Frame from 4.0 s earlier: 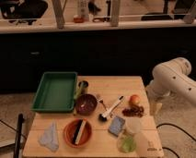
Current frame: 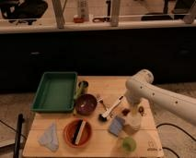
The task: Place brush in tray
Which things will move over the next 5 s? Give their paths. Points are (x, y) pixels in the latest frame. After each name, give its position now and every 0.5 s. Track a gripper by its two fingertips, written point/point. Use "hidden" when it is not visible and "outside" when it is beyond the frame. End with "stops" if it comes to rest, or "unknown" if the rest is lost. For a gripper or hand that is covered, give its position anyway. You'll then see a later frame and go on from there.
white dish brush with black bristles: (111, 109) (111, 109) (111, 109) (111, 109) (111, 109) (111, 109) (111, 109) (111, 109) (111, 107) (111, 104) (109, 101)
white paper cup: (134, 122) (137, 118) stops
robot's right gripper: (133, 116)/(125, 97) (133, 112)/(125, 93) (130, 110)/(121, 92) (123, 110)/(113, 93) (119, 111)/(109, 95) (118, 113)/(109, 98) (117, 113)/(112, 102) (115, 109)/(114, 107) (116, 108)/(115, 107) (115, 103)/(115, 103) (115, 101)/(114, 100)

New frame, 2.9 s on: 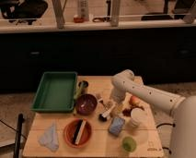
white dish brush with black bristles: (111, 109) (111, 109) (111, 108) (111, 105) (109, 102) (107, 98) (105, 95) (102, 95) (98, 95) (94, 94) (91, 94)
robot's right gripper: (118, 113)/(111, 101) (115, 109)/(114, 107) (116, 108)/(115, 107) (116, 104)/(115, 103) (115, 101)/(114, 100) (113, 98)/(112, 97) (111, 95)/(110, 94) (108, 91)/(107, 90) (105, 88)/(104, 88) (99, 86)/(98, 85) (92, 85)/(92, 85)

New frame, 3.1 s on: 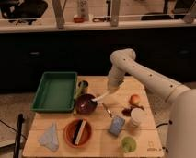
white dish brush with black bristles: (104, 95) (101, 95) (97, 94) (93, 94) (90, 94) (86, 94) (83, 94) (79, 94) (75, 94) (72, 94) (68, 94)
robot's right gripper: (110, 94)/(109, 93) (107, 91)/(106, 90) (104, 88)/(103, 87) (98, 86)/(97, 85) (91, 85)/(90, 85) (86, 85)/(85, 84) (82, 86)/(81, 85) (77, 87)/(76, 86) (75, 88)/(74, 88) (73, 89)/(72, 89) (71, 90)/(70, 90)

